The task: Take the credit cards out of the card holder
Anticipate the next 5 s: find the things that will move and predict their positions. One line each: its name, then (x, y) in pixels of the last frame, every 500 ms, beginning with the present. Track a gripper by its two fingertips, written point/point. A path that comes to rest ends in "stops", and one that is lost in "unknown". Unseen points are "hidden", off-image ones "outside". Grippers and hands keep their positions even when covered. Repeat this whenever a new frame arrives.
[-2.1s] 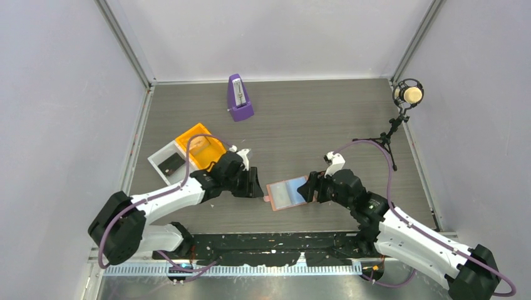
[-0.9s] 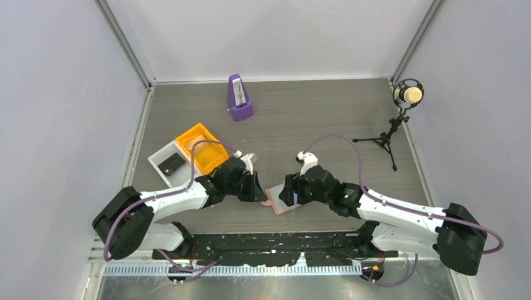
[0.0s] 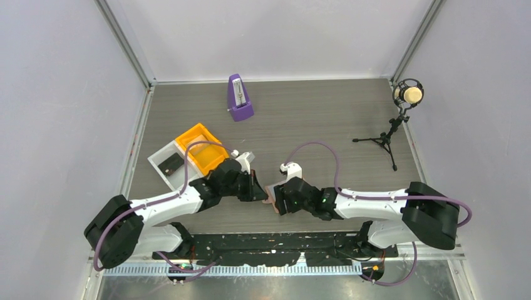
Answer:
pink card holder: (286, 191) (285, 190) (284, 190) (282, 188) (281, 187) (277, 193) (275, 196) stops
black credit card: hidden hidden hidden (276, 196) (275, 194) (269, 199) (265, 200) stops
robot's left gripper: (267, 196)/(267, 196) (265, 197)/(266, 197) (265, 198)/(265, 198) (264, 199)/(264, 199) (263, 200)/(263, 200) (257, 204)/(257, 204) (243, 196)/(248, 196) (260, 192)/(266, 192) (266, 192)/(273, 192) stops
robot's right gripper: (276, 204)/(290, 198) (277, 198)/(287, 194) (275, 204)/(288, 197) (279, 198)/(285, 195) (284, 192)/(292, 189) (293, 187)/(301, 184) (289, 188)/(296, 185) (282, 188)/(288, 187) (281, 192)/(286, 190) stops

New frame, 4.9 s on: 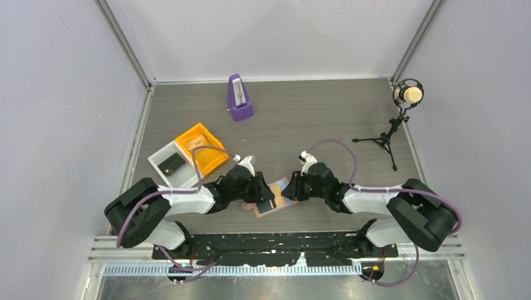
gold credit card: (277, 196) (277, 196) (276, 196) (270, 195) (265, 194) stops
robot's left gripper: (267, 196)/(274, 195) (271, 197)/(274, 197) (271, 197)/(271, 197) (264, 198)/(264, 198) (260, 195)/(261, 195) (260, 191)/(260, 191) (262, 191)/(262, 191) (250, 189)/(258, 186) (232, 184)/(242, 185) (241, 188)/(250, 192) (250, 190)/(257, 192)
robot's right gripper: (282, 193)/(286, 193) (282, 193)/(286, 193) (283, 194)/(287, 193) (286, 194)/(290, 194) (285, 186)/(292, 182) (270, 199)/(276, 183) (268, 201)/(272, 190) (269, 196)/(269, 195) stops

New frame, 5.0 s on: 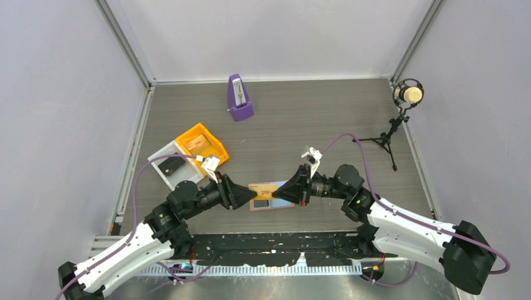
gold credit card: (265, 191) (265, 191) (234, 169) (203, 146) (197, 142) (196, 141) (196, 141) (196, 140) (196, 140) (198, 143) (201, 147)
robot's left gripper: (251, 190)/(257, 192) (255, 191)/(255, 191) (241, 173)/(241, 173) (201, 145)/(201, 145) (193, 139)/(194, 138) stops
robot's right gripper: (272, 194)/(273, 193) (274, 194)/(275, 190) (277, 192)/(286, 178) (280, 189)/(293, 180) (283, 188)/(295, 177) (284, 189)/(296, 179) (285, 190)/(297, 179) (286, 189)/(299, 178) (285, 188)/(298, 179) (284, 188)/(297, 178) (281, 189)/(295, 180)

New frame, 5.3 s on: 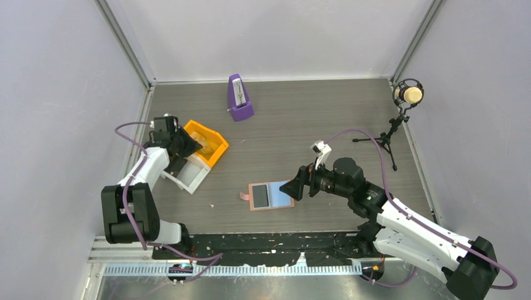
robot's left gripper: (200, 146)/(201, 146) (199, 156)/(200, 156) (197, 148)/(197, 147) (193, 141)/(193, 140) (193, 141)/(193, 140) (191, 140)/(192, 138) (188, 140)/(191, 137) (183, 136)/(188, 132) (215, 156)/(221, 154) (243, 187)/(248, 186) (252, 193)/(253, 193)

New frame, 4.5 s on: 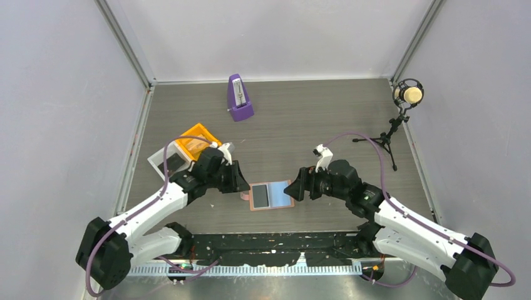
robot's left gripper: (245, 188)/(250, 187) (252, 194)/(253, 194) (254, 197)/(254, 197) stops
robot's right gripper: (285, 191)/(299, 186) (278, 191)/(291, 189) (267, 190)/(274, 189) (266, 192)/(270, 192) (266, 192)/(270, 192) (265, 192)/(270, 192) (265, 191)/(271, 191) (268, 192)/(269, 192) (271, 190)/(271, 190) stops

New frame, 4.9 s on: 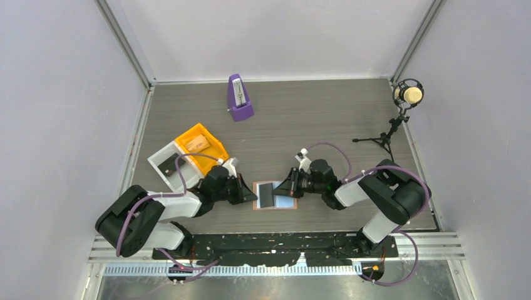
black credit card: (266, 196) (269, 195) (280, 187) (283, 180) (276, 186) (269, 189) (265, 191) (265, 191) (269, 194) (272, 202) (272, 204)
robot's left gripper: (256, 197)/(256, 197) (256, 197)/(257, 197) (257, 199)/(259, 198) (257, 181)/(263, 178) (255, 175)/(263, 170) (252, 184)/(261, 178) (259, 184)/(259, 183) (260, 186)/(260, 186) (266, 188)/(266, 188) (271, 196)/(271, 196) (270, 198)/(270, 198)
robot's right gripper: (273, 191)/(273, 191) (276, 191)/(276, 191) (285, 185)/(286, 185) (290, 176)/(290, 176) (279, 188)/(280, 187) (272, 190)/(273, 189) (262, 194)/(263, 194) (268, 191)/(277, 181) (282, 185)/(289, 177) (276, 198)/(278, 193) (272, 197)/(272, 197)

